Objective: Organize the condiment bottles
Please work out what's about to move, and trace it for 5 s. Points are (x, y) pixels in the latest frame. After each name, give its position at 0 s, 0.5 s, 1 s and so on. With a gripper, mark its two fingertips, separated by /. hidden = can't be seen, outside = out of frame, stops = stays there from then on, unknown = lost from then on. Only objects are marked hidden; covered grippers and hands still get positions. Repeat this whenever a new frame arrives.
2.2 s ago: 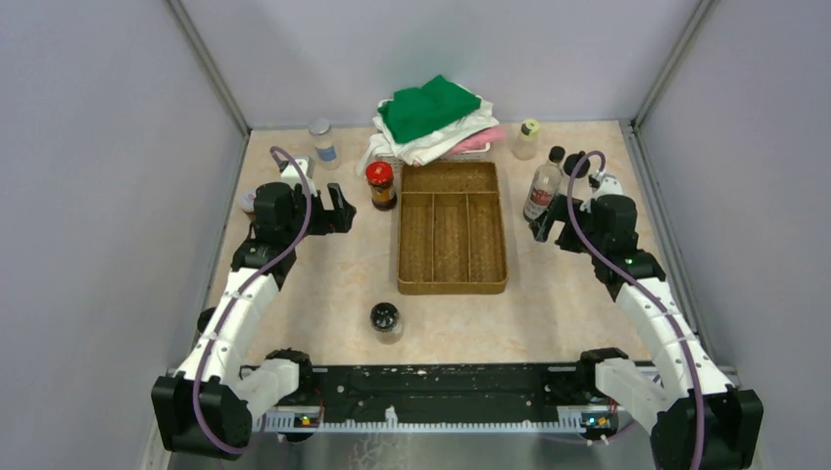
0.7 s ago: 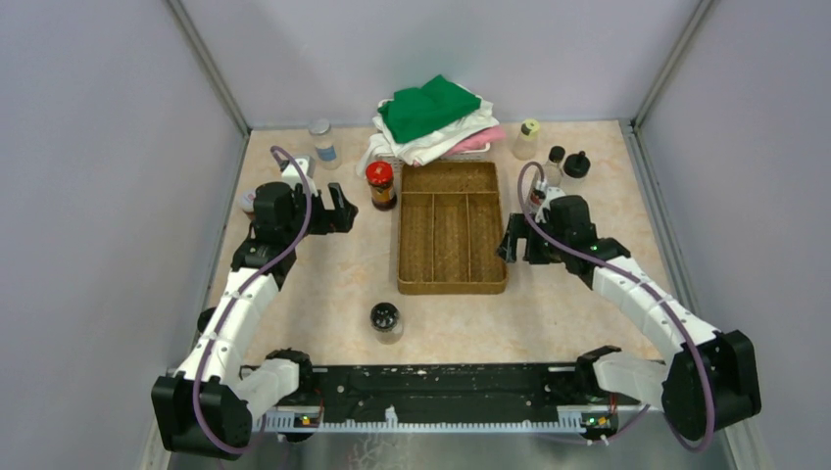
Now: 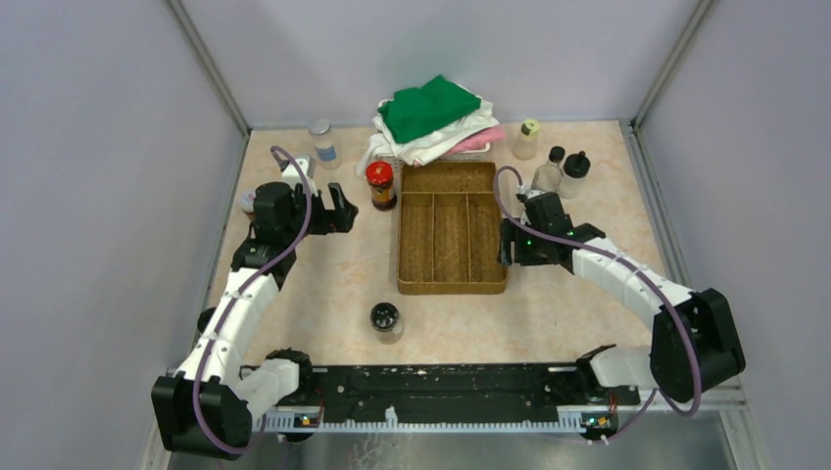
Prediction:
robot's left gripper: (322, 208)/(356, 208) (323, 208)/(357, 208) (324, 182)/(358, 185) (308, 116)/(346, 124) (248, 135)/(295, 125) (324, 222)/(358, 218) (336, 228)/(370, 227) (344, 282)/(377, 281) (343, 272)/(378, 270) (370, 198)/(405, 198) (370, 198)/(405, 199)
robot's right gripper: (500, 259)/(525, 258) (491, 236)/(521, 234) (514, 197)/(551, 195) (555, 157)/(596, 159) (492, 161)/(527, 155) (498, 192)/(535, 183) (497, 215)/(529, 206) (490, 235)/(521, 224) (510, 221)/(544, 216) (544, 195)/(579, 199) (541, 180)/(575, 185)

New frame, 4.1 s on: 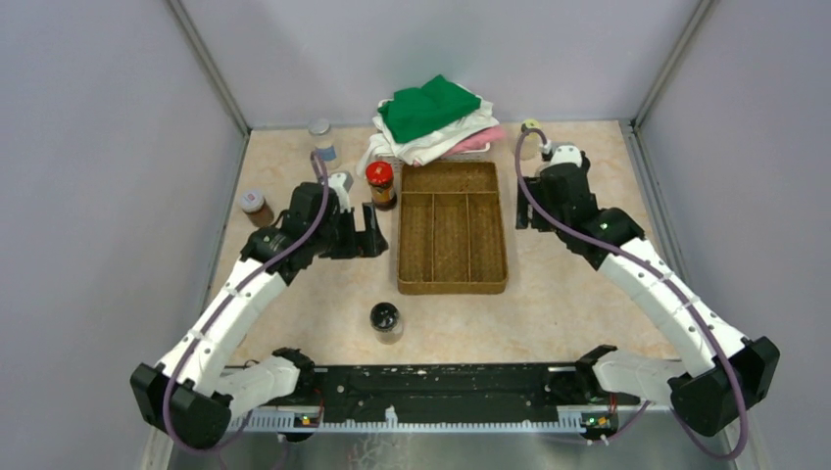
clear bottle with red label: hidden hidden hidden (543, 186) (543, 186) (543, 186) hidden hidden hidden (535, 183) (511, 174)
robot's left gripper: (351, 247)/(386, 245) (371, 199)/(406, 200) (370, 197)/(405, 199) (370, 201)/(405, 204) (369, 203)/(404, 206) (370, 205)/(404, 208) (365, 206)/(399, 210) (362, 208)/(396, 213) stops
robot's right gripper: (524, 210)/(558, 209) (542, 189)/(577, 193) (542, 176)/(576, 181) (536, 176)/(570, 181) (527, 177)/(563, 182) (537, 174)/(573, 181) (524, 178)/(558, 182) (525, 177)/(556, 181) (530, 176)/(554, 181) (524, 181)/(550, 182) (507, 148)/(534, 147)

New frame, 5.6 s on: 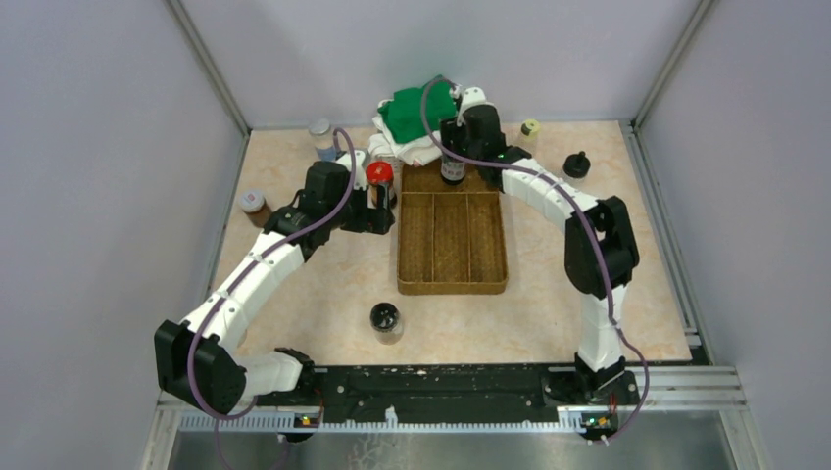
robot's left gripper: (358, 213)/(393, 218) (355, 213)/(390, 218) (354, 215)/(389, 220) (355, 217)/(390, 222) (356, 217)/(391, 222) (350, 207)/(386, 212) (306, 160)/(351, 163) (285, 234)/(327, 230) (293, 247)/(335, 240) (296, 192)/(334, 184) (285, 138)/(320, 129)
robot's right gripper: (443, 144)/(466, 139) (435, 155)/(457, 148) (433, 168)/(452, 155) (432, 168)/(452, 154) (429, 170)/(458, 151) (452, 125)/(490, 108) (516, 156)/(562, 149) (539, 180)/(586, 174) (532, 198)/(576, 193) (567, 185)/(609, 194) (548, 153)/(586, 162)

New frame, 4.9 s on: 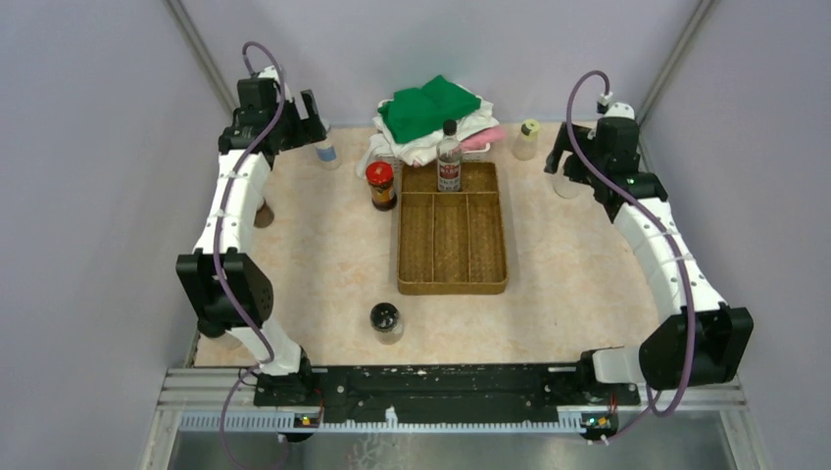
white shaker with blue label: (325, 144) (325, 144) (325, 144) (325, 144) (325, 151) (324, 141) (359, 140) (389, 125) (414, 138) (417, 158) (417, 161)
robot's left gripper: (287, 140)/(323, 131) (286, 144)/(319, 136) (300, 141)/(331, 136) (312, 139)/(342, 135) (323, 140)/(328, 139) (323, 131)/(332, 130) (353, 132)/(363, 133) (382, 118)/(392, 120) (410, 133)/(419, 134) (412, 154)/(421, 156) (409, 153)/(423, 156)
robot's right gripper: (550, 159)/(589, 168) (532, 145)/(566, 153) (522, 149)/(554, 157) (513, 155)/(544, 162) (509, 160)/(538, 166) (502, 176)/(531, 182) (503, 177)/(533, 182) (504, 179)/(533, 184) (503, 184)/(532, 188) stops

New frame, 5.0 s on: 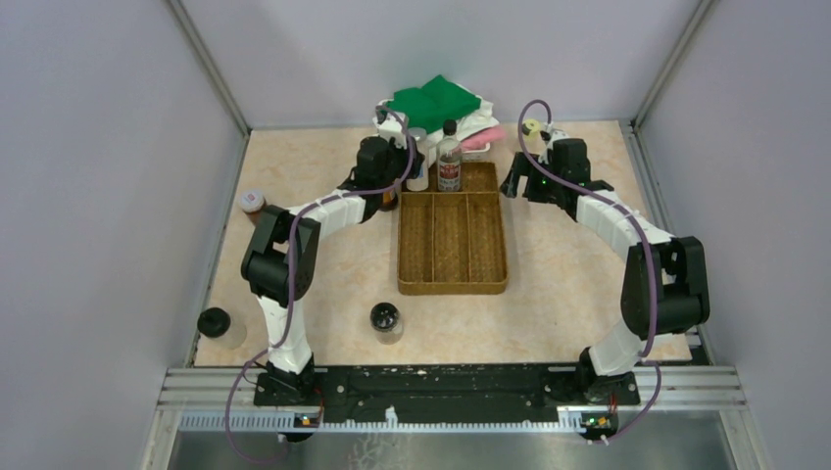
robot's left gripper: (409, 153)/(423, 156) (403, 150)/(424, 154) (398, 148)/(420, 152) (388, 133)/(411, 137) (346, 150)/(378, 150) (308, 183)/(344, 176) (309, 189)/(344, 183) (345, 195)/(376, 193) (295, 194)/(329, 182) stops
robot's right gripper: (501, 188)/(530, 192) (500, 193)/(528, 197) (498, 193)/(525, 197) (497, 200)/(525, 204) (532, 162)/(569, 170) (558, 173)/(597, 184) (545, 180)/(581, 189) (523, 187)/(557, 192) (418, 229)/(445, 209) (367, 218)/(392, 198) (357, 187)/(385, 169)

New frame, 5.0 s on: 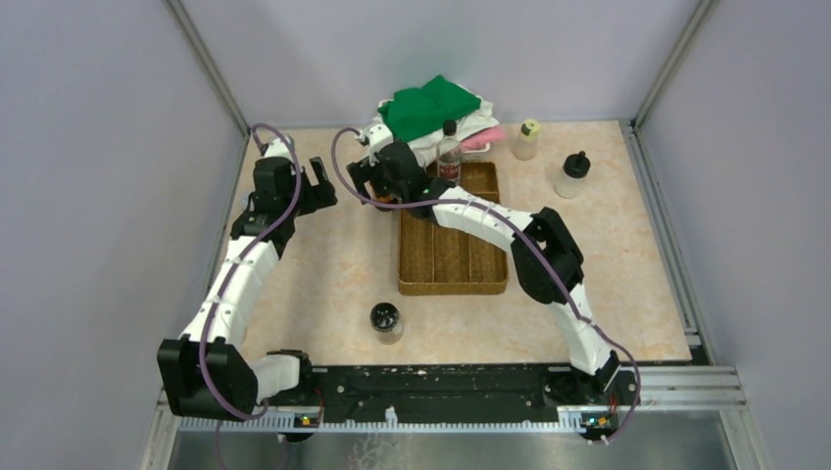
robot's right gripper: (356, 185)/(384, 168) (355, 178)/(386, 163) (363, 176)/(394, 162) (359, 178)/(390, 162) (358, 180)/(389, 162) (354, 154)/(386, 135) (367, 154)/(399, 137) (365, 159)/(395, 143) (359, 168)/(388, 149) (357, 177)/(384, 156) (355, 181)/(382, 159)

